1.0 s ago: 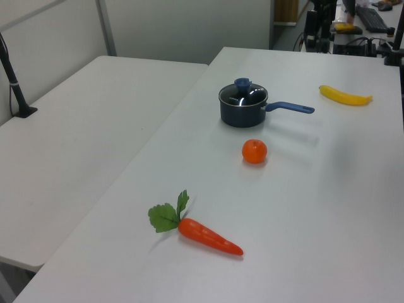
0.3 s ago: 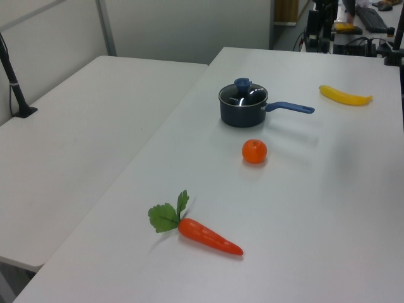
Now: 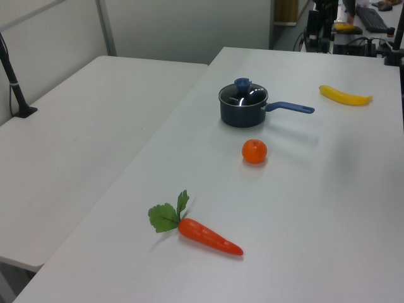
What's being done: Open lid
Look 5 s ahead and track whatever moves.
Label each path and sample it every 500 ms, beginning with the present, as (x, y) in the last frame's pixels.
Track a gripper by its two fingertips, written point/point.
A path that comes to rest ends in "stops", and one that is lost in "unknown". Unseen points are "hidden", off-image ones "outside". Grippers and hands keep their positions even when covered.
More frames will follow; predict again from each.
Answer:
glass lid with blue knob: (243, 93) (243, 93) (243, 93) (243, 93) (243, 93) (243, 93) (243, 93) (243, 93) (243, 93) (246, 85) (256, 67)
gripper: (327, 38)/(314, 47) (327, 38)/(314, 47) (322, 34)/(309, 43) (295, 40)/(274, 45) (267, 59)/(245, 61) (259, 71)/(237, 72) (253, 81)/(232, 83) (252, 84)/(231, 87) (248, 86)/(235, 88) (247, 79)/(234, 81) (261, 59)/(247, 61)

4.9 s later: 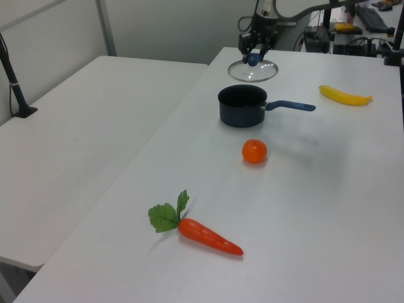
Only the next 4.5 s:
glass lid with blue knob: (253, 69) (279, 56) (291, 64) (289, 77) (284, 86) (283, 91) stops
gripper: (259, 61)/(245, 63) (285, 48)/(272, 49) (298, 55)/(286, 57) (297, 72)/(285, 74) (290, 81)/(278, 83) (289, 84)/(276, 86) (292, 82)/(274, 85) (291, 61)/(271, 64) (296, 49)/(276, 54) (321, 39)/(307, 48)

